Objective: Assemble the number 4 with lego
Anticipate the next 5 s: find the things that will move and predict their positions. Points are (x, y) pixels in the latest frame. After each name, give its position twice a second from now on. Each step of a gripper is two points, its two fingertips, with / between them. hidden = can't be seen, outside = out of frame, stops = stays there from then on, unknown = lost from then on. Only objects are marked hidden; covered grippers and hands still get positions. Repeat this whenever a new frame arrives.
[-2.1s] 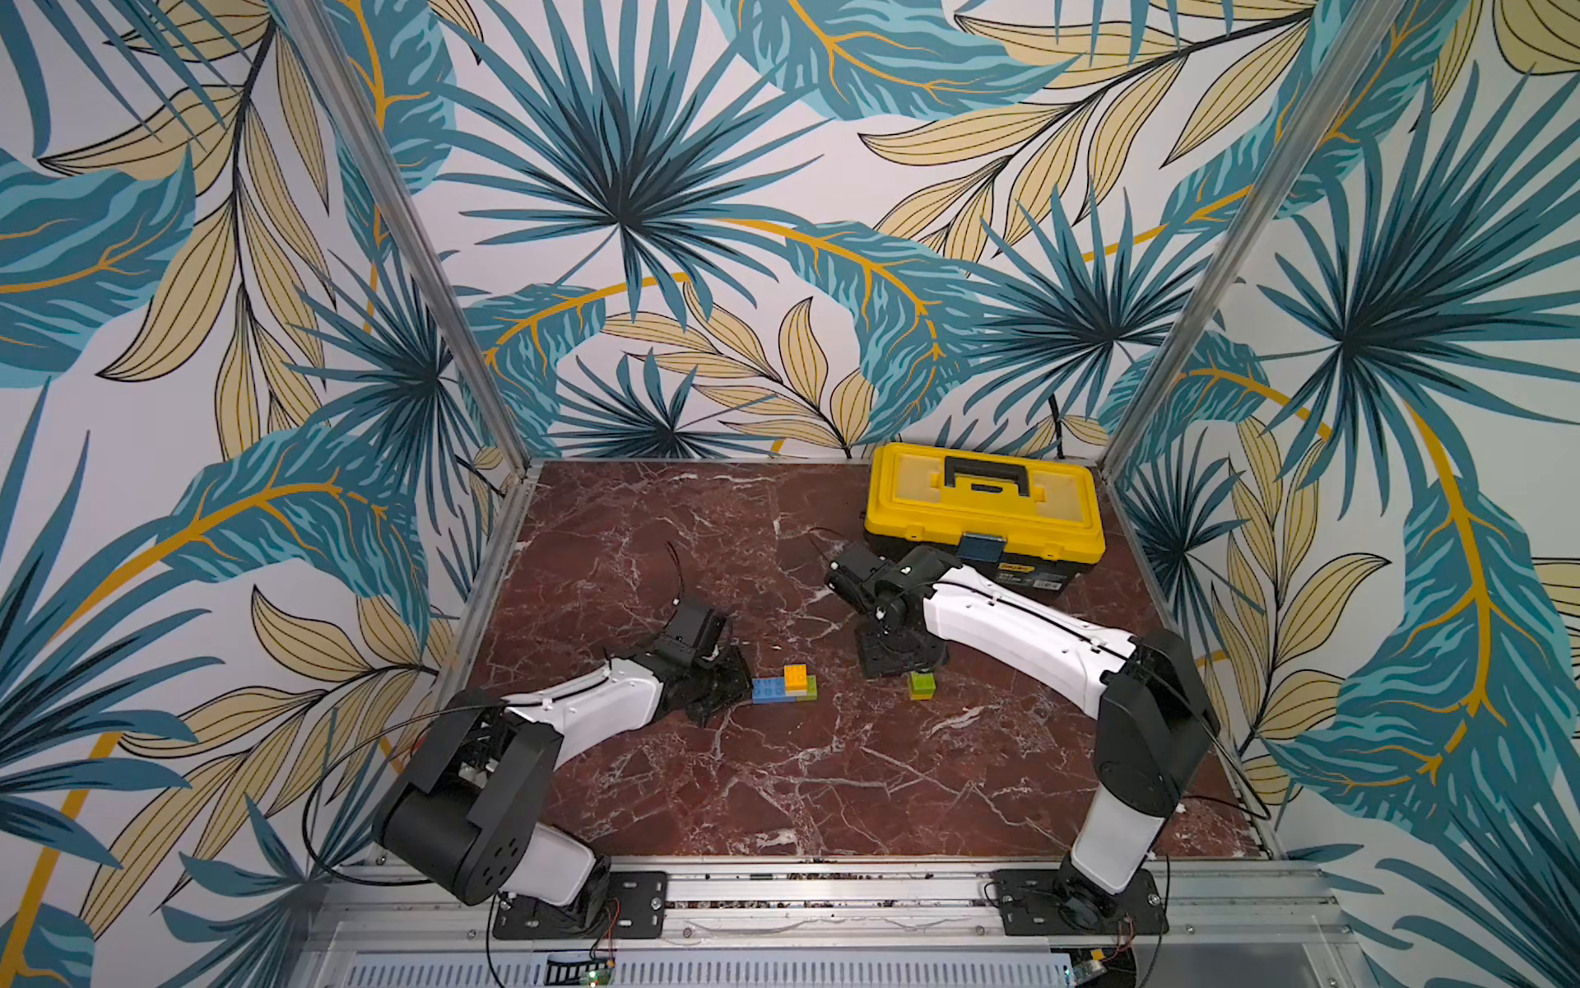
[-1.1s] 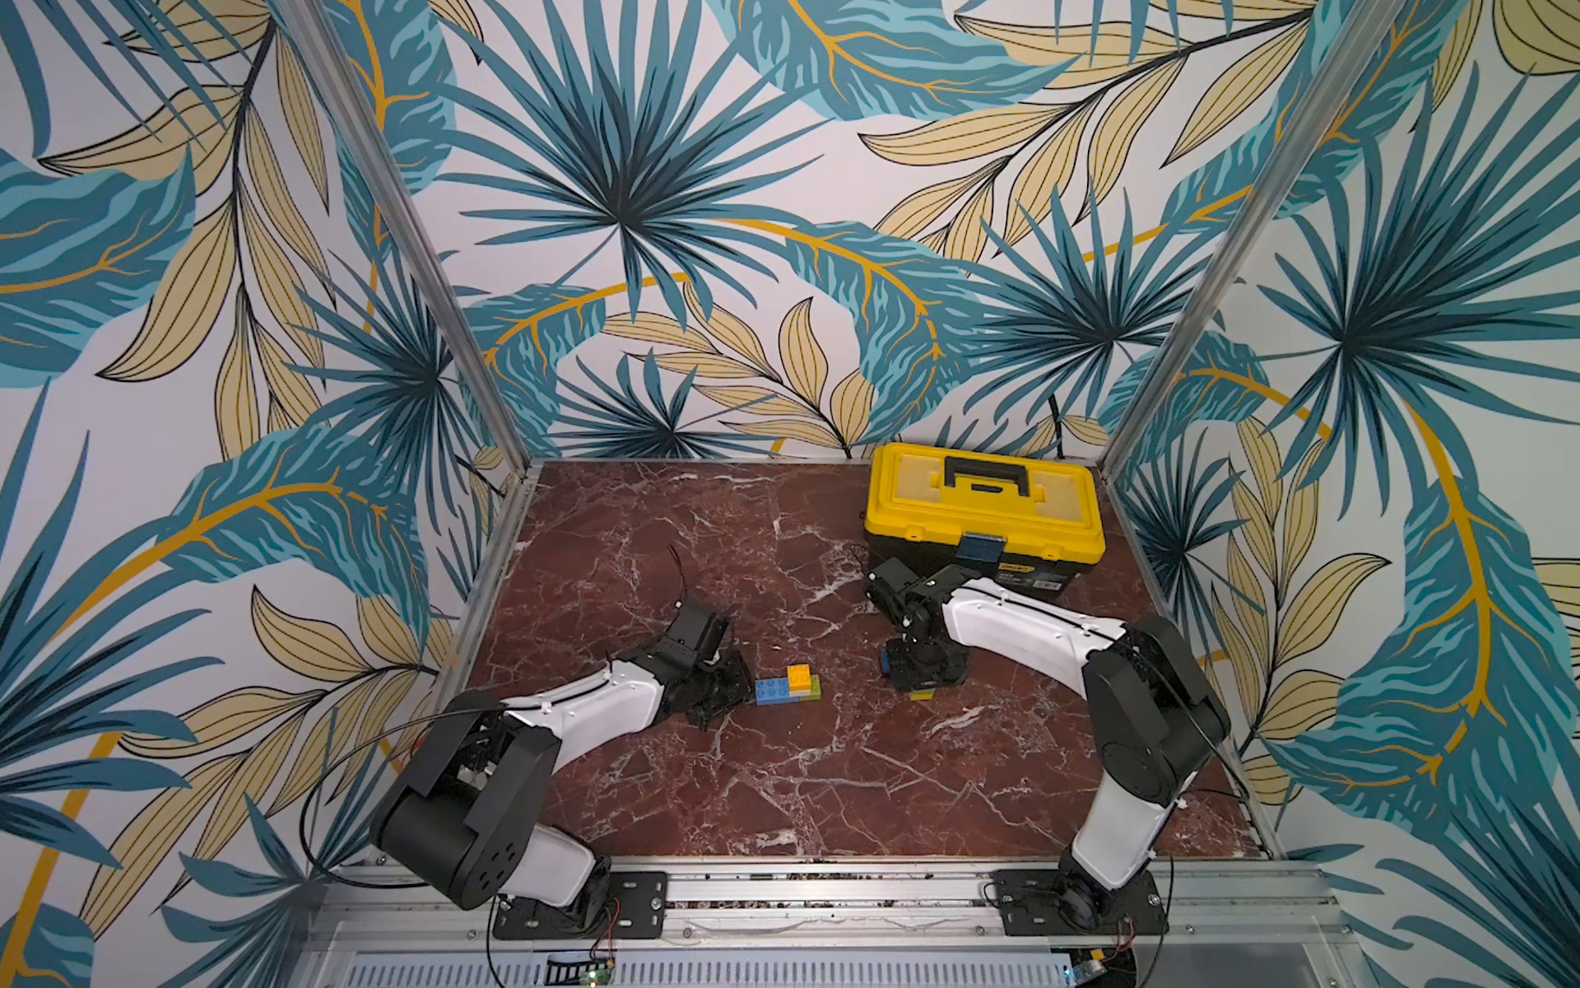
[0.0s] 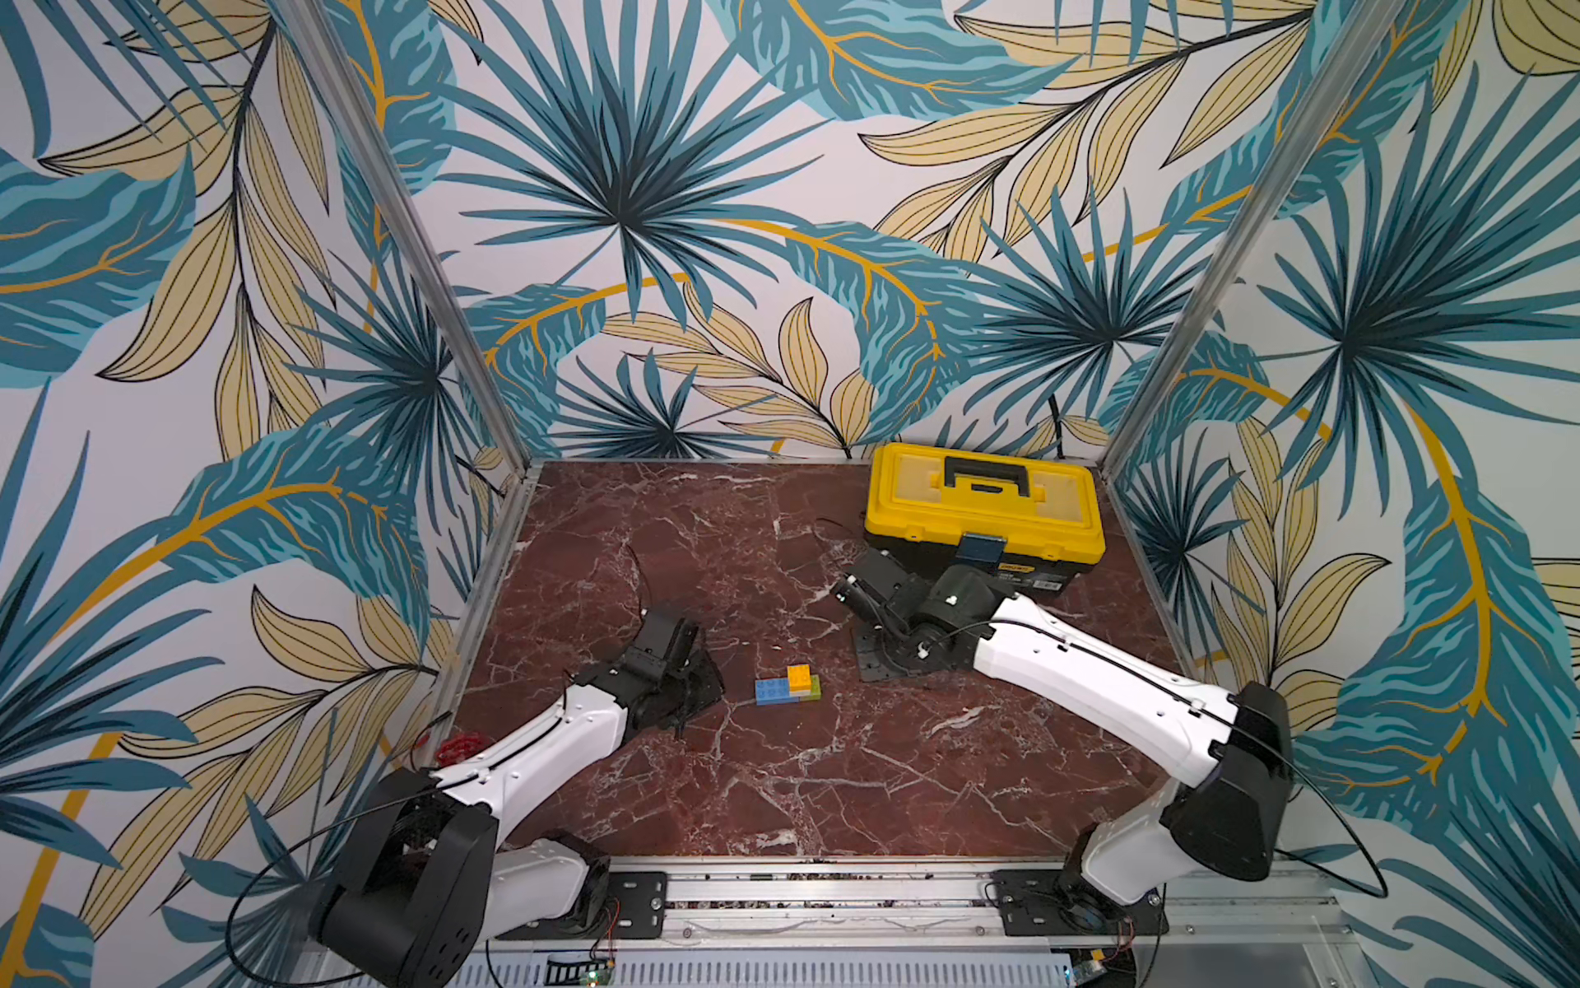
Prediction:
robot's left gripper: (711, 691)/(720, 685) (683, 702)/(692, 694) (683, 703)/(693, 696) (683, 708)/(693, 700) (684, 708)/(694, 700) (687, 707)/(696, 700) (687, 707)/(697, 699) (687, 707)/(698, 698) (699, 721)/(710, 712) (745, 728)/(752, 723) (761, 692)/(768, 688)
robot's right gripper: (868, 659)/(891, 655) (770, 679)/(791, 673) (755, 682)/(776, 677) (757, 689)/(777, 683) (755, 689)/(775, 684) (755, 686)/(775, 683) (756, 689)/(777, 687) (754, 684)/(780, 681) (761, 644)/(804, 639) (799, 642)/(821, 639) (816, 681)/(836, 679)

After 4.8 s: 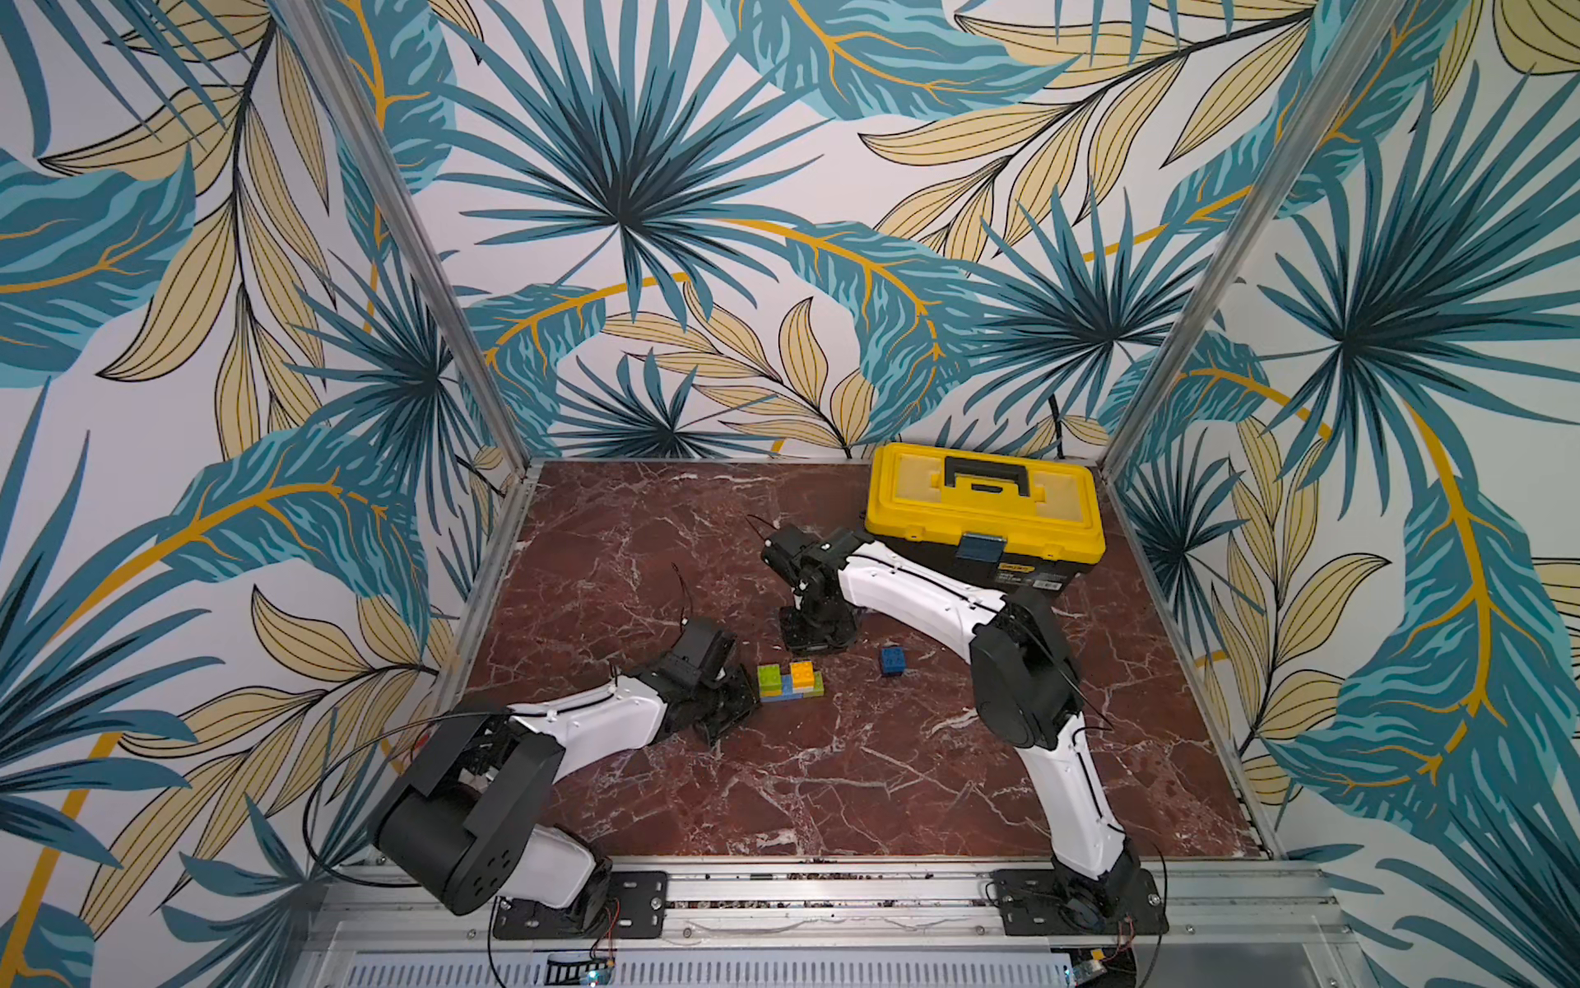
light blue, orange and green lego assembly: (793, 682) (800, 694) (802, 694) (806, 694) (807, 694) (807, 694) (807, 694) (809, 692) (818, 670) (869, 641) (908, 638)
robot's left gripper: (754, 709)/(760, 705) (771, 688)/(778, 683) (747, 683)/(755, 676) (712, 686)/(722, 678) (712, 693)/(723, 685) (712, 695)/(722, 687) (712, 695)/(722, 687) (711, 697)/(722, 689) (711, 700)/(722, 692) (714, 704)/(726, 695) (741, 715)/(752, 707)
robot's right gripper: (797, 658)/(817, 655) (829, 678)/(859, 675) (791, 700)/(832, 688) (789, 701)/(823, 696) (796, 702)/(824, 697) (795, 700)/(820, 696) (796, 700)/(822, 695) (799, 698)/(820, 695) (804, 681)/(825, 677) (850, 645)/(872, 643) (896, 646)/(917, 644)

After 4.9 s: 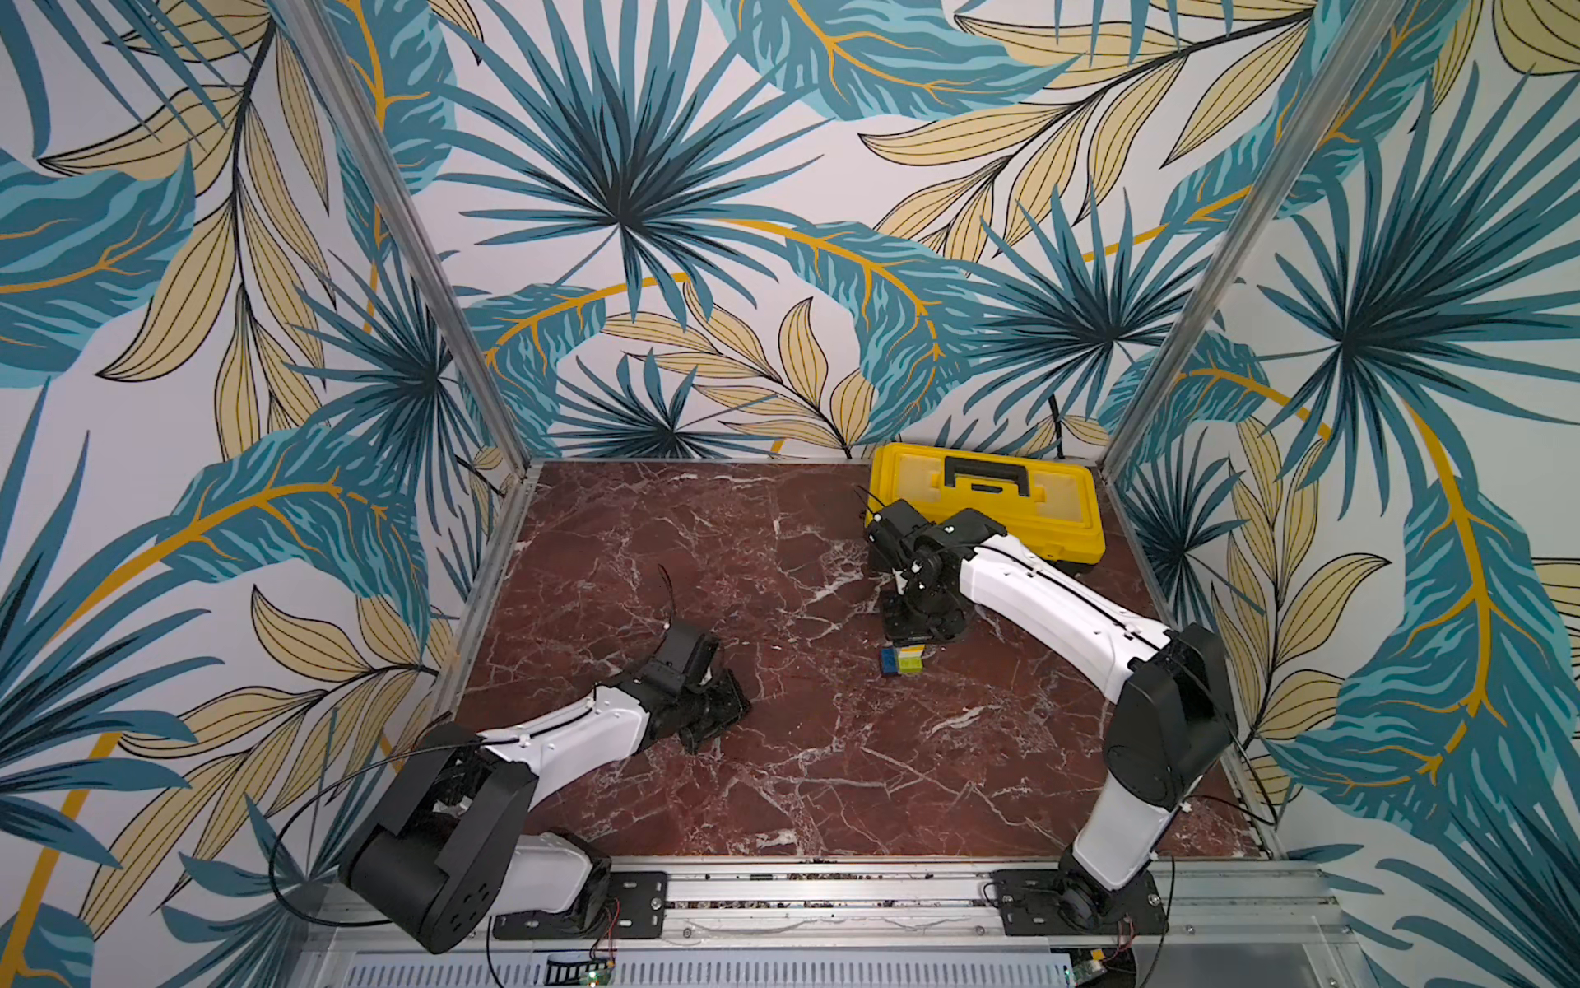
light blue, orange and green lego assembly: (908, 637) (905, 645) (899, 644) (896, 642) (896, 642) (896, 642) (896, 642) (895, 642) (894, 642) (892, 657) (844, 674)
dark blue and black lego block: (891, 659) (891, 659) (891, 659) (891, 659) hidden hidden hidden hidden hidden hidden (822, 704)
robot's left gripper: (739, 715)/(751, 708) (743, 711)/(755, 703) (743, 711)/(755, 704) (744, 713)/(755, 705) (744, 713)/(755, 705) (743, 714)/(754, 706) (742, 712)/(754, 704) (741, 712)/(752, 704) (738, 710)/(755, 699) (735, 671)/(759, 655) (716, 676)/(738, 661)
robot's right gripper: (897, 643)/(918, 641) (892, 651)/(913, 649) (886, 645)/(906, 643) (886, 646)/(906, 644) (886, 648)/(906, 646) (888, 650)/(908, 649) (887, 652)/(907, 650) (885, 654)/(905, 651) (883, 651)/(903, 649) (885, 665)/(906, 662) (842, 677)/(859, 677)

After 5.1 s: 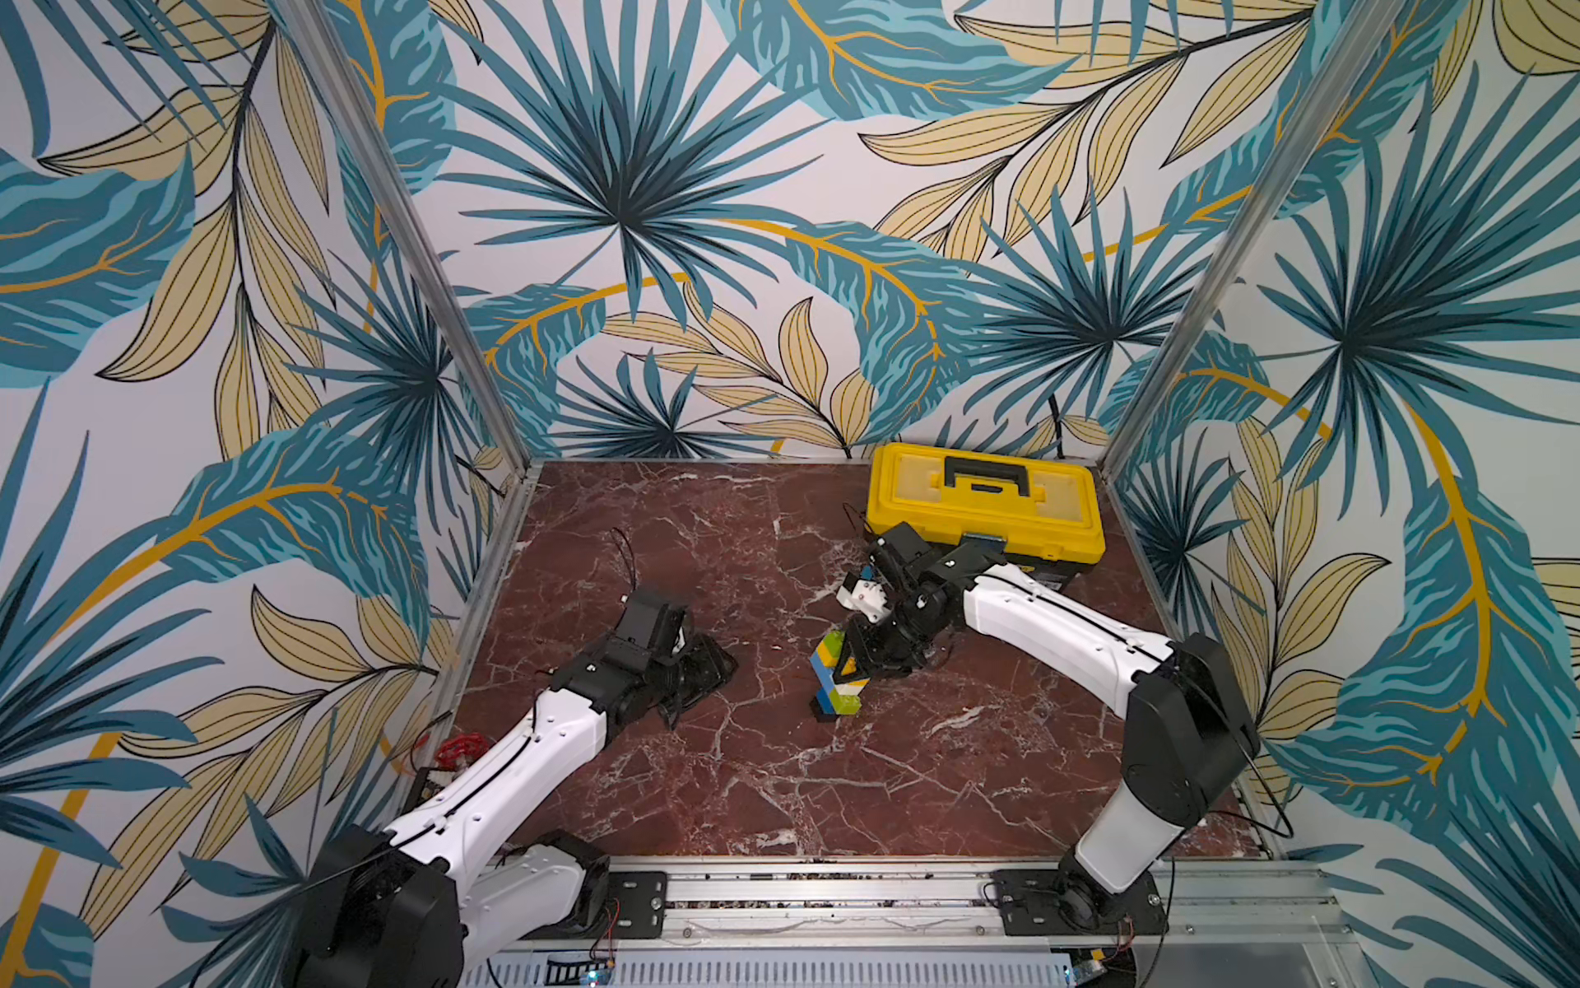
small lime green lego brick: (829, 647) (812, 672) (808, 676) (809, 681) (810, 682) (803, 682) (787, 685) (787, 688) (793, 692) stops
light blue, orange and green lego assembly: (837, 677) (820, 699) (818, 703) (817, 706) (817, 706) (812, 706) (800, 707) (804, 709) (813, 711) stops
dark blue and black lego block: (822, 704) (805, 729) (801, 731) (802, 733) (802, 734) (800, 735) (799, 737) (807, 740) (816, 743) stops
robot's left gripper: (715, 679)/(736, 664) (716, 681)/(736, 666) (719, 680)/(739, 666) (723, 685)/(742, 671) (747, 680)/(754, 675) (767, 676)/(771, 674) (765, 684)/(769, 682) (769, 692)/(773, 689) (775, 708)/(779, 706) (779, 717)/(783, 715) (663, 578)/(701, 562)
robot's right gripper: (836, 680)/(852, 681) (815, 702)/(830, 706) (812, 702)/(828, 706) (822, 702)/(852, 707) (856, 714)/(874, 715) (847, 711)/(863, 712) (830, 691)/(846, 692) (843, 672)/(859, 672) (929, 605)/(950, 607) (954, 602)/(977, 605) (983, 597)/(1058, 605)

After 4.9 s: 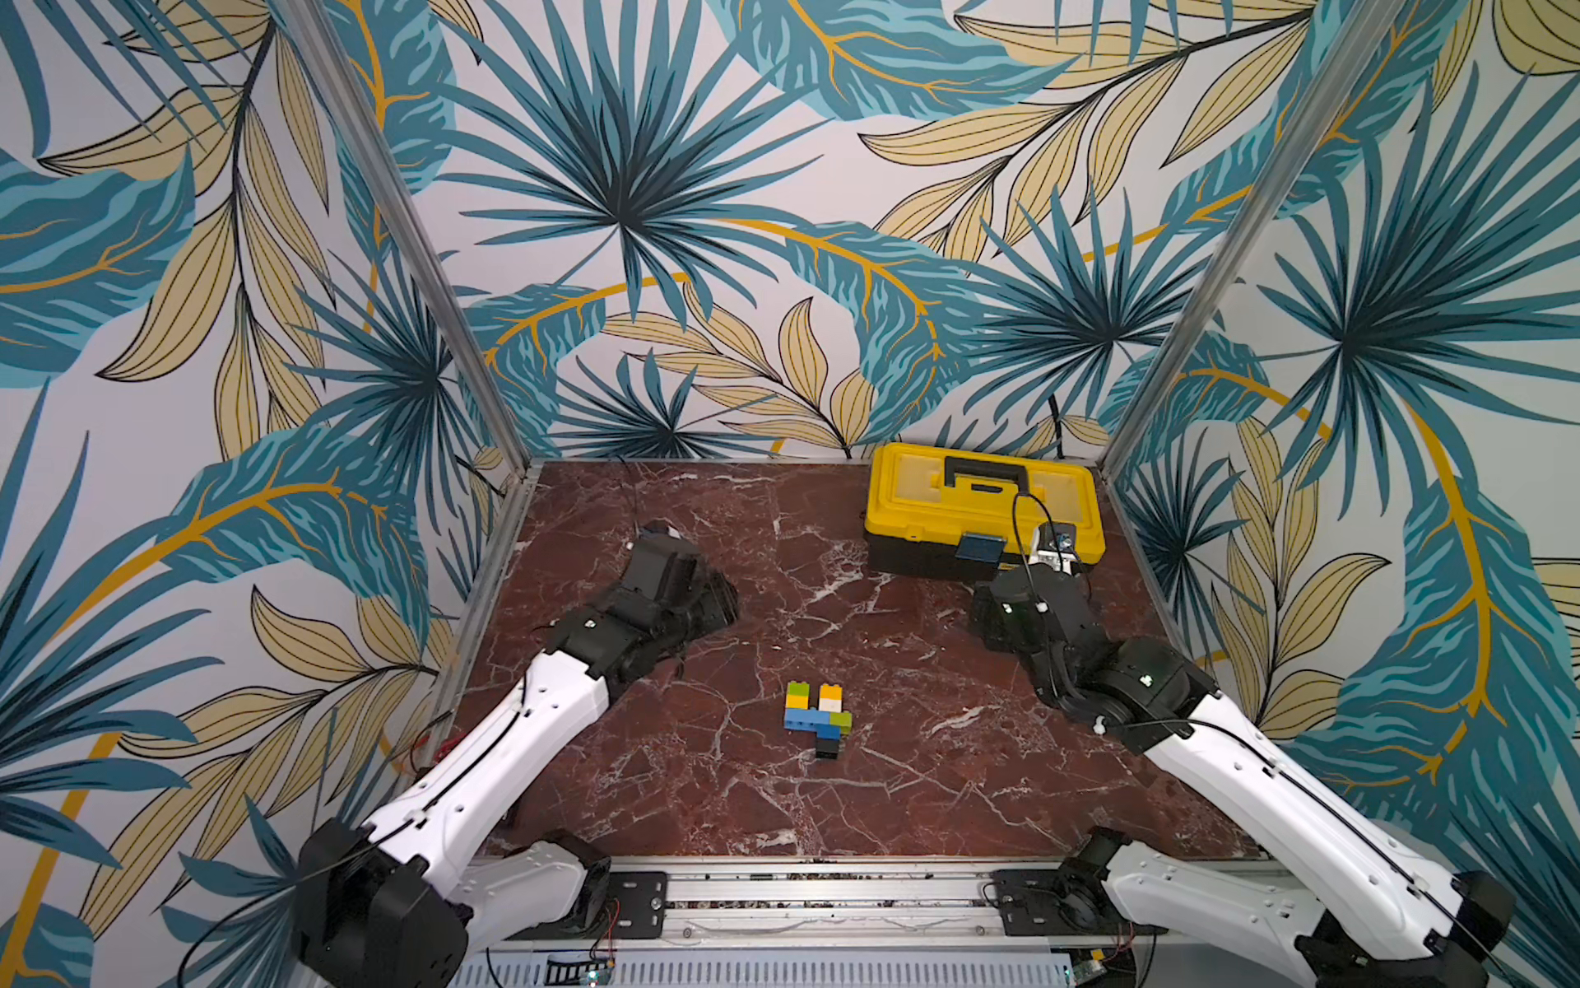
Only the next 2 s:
robot's left gripper: (698, 612)/(737, 595) (550, 592)/(613, 567) (551, 597)/(614, 581) (566, 585)/(629, 574) (569, 583)/(632, 574)
robot's right gripper: (982, 588)/(1053, 597) (1048, 621)/(1118, 642) (1037, 597)/(1098, 618) (1004, 586)/(1063, 596) (1000, 582)/(1059, 590)

